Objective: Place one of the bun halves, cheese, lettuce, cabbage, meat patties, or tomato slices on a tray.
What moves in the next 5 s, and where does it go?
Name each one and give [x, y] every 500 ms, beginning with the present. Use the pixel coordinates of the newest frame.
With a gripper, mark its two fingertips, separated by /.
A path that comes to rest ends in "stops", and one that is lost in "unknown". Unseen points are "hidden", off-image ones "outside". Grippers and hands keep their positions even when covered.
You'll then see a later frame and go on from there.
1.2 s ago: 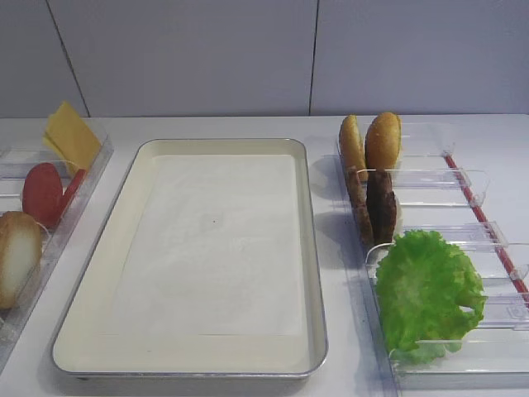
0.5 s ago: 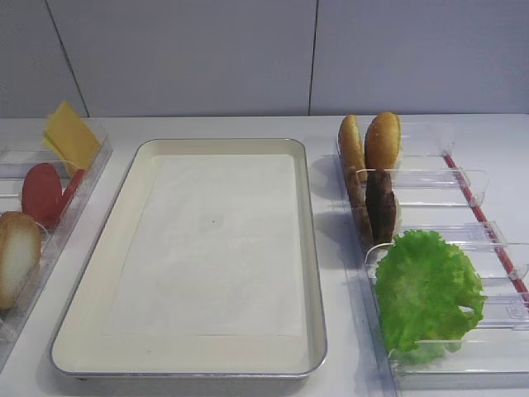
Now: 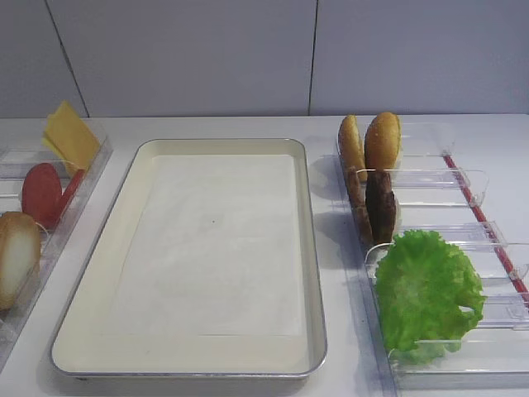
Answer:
bun half with white cut face: [17, 260] [17, 260] [17, 260] [17, 260] [17, 260] [17, 260] [17, 260] [17, 260] [16, 260] [13, 252] [28, 224]
robot's left gripper: outside outside outside outside outside/[14, 228] outside/[13, 227] outside/[13, 227] outside/[23, 244] outside/[9, 252] outside/[5, 243] outside

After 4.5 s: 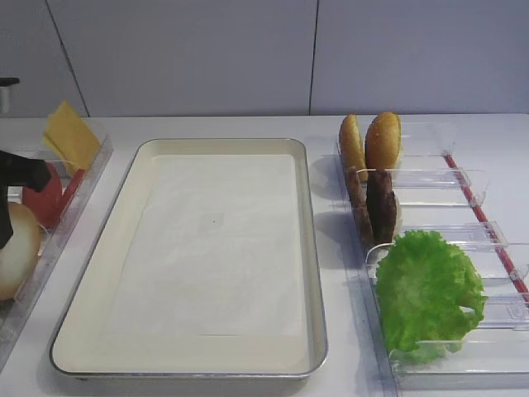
bun half with white cut face: [12, 251] [28, 223] [77, 202] [175, 191] [205, 235] [210, 254] [205, 262] [199, 269] stops
robot's left gripper: outside/[4, 242] outside [60, 186]/[73, 181] [154, 188]/[163, 181] [191, 235]/[199, 229] [193, 252]/[201, 247] [181, 262]/[197, 251] [149, 235]/[181, 221] [112, 194]/[148, 189] outside outside

